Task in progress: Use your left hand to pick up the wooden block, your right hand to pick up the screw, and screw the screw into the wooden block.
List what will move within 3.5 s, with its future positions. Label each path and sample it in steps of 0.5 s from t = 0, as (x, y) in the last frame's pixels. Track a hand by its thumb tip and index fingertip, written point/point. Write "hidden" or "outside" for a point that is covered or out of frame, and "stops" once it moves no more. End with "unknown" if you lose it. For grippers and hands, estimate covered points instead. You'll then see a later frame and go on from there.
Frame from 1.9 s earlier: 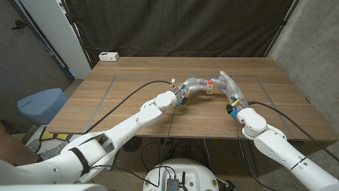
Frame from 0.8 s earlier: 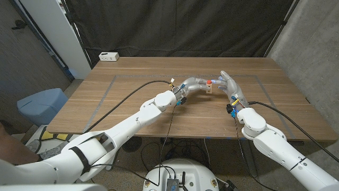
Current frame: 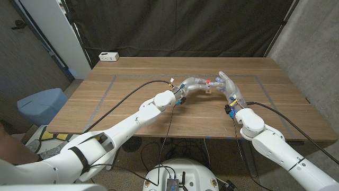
wooden block with holes: (208, 88) (208, 88) (206, 87) (204, 87) (203, 87) (201, 86) stops
orange-red screw: (208, 82) (207, 82) (207, 81) (205, 80) (203, 80) (201, 80) stops
left hand: (206, 88)/(207, 82) (205, 88)/(207, 82) (204, 86)/(206, 81) (202, 86)/(204, 81) (201, 86)/(202, 81) (199, 85)/(201, 81) stops
right hand: (208, 84)/(216, 79) (208, 83)/(216, 79) (209, 81)/(216, 77) (210, 79)/(216, 76) (210, 77)/(216, 75) (211, 74)/(216, 74) (211, 72)/(216, 72) (213, 70)/(215, 72)

